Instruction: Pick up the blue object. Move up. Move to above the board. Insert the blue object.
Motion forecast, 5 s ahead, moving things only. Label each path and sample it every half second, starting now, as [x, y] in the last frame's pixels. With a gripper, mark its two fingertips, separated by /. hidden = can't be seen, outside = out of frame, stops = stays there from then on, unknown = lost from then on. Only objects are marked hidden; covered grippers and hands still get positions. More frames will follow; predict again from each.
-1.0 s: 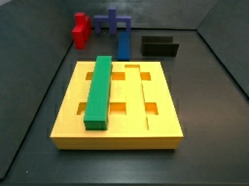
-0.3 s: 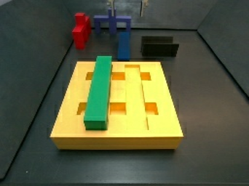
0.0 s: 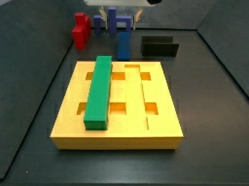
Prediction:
long blue block: [124, 46] [124, 46] [123, 46] [121, 46] [119, 46] [119, 46] [119, 46] [119, 33] hidden hidden hidden
robot gripper: [107, 30]/[134, 30] [107, 40]/[133, 40] [107, 48]/[131, 48] [111, 49]/[128, 49] [113, 49]/[127, 49] [112, 49]/[126, 49] [112, 49]/[126, 49] [112, 32]/[127, 32] outside outside outside

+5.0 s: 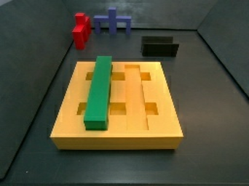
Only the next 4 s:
long blue block: hidden hidden [133, 4] [145, 30] [141, 59] [139, 72] [138, 82] [137, 91] [136, 94]
robot gripper: outside outside outside [127, 26]/[154, 26] [127, 55]/[151, 54] [126, 68]/[149, 68] [125, 77]/[148, 78] [125, 87]/[146, 88] [124, 89]/[145, 90]

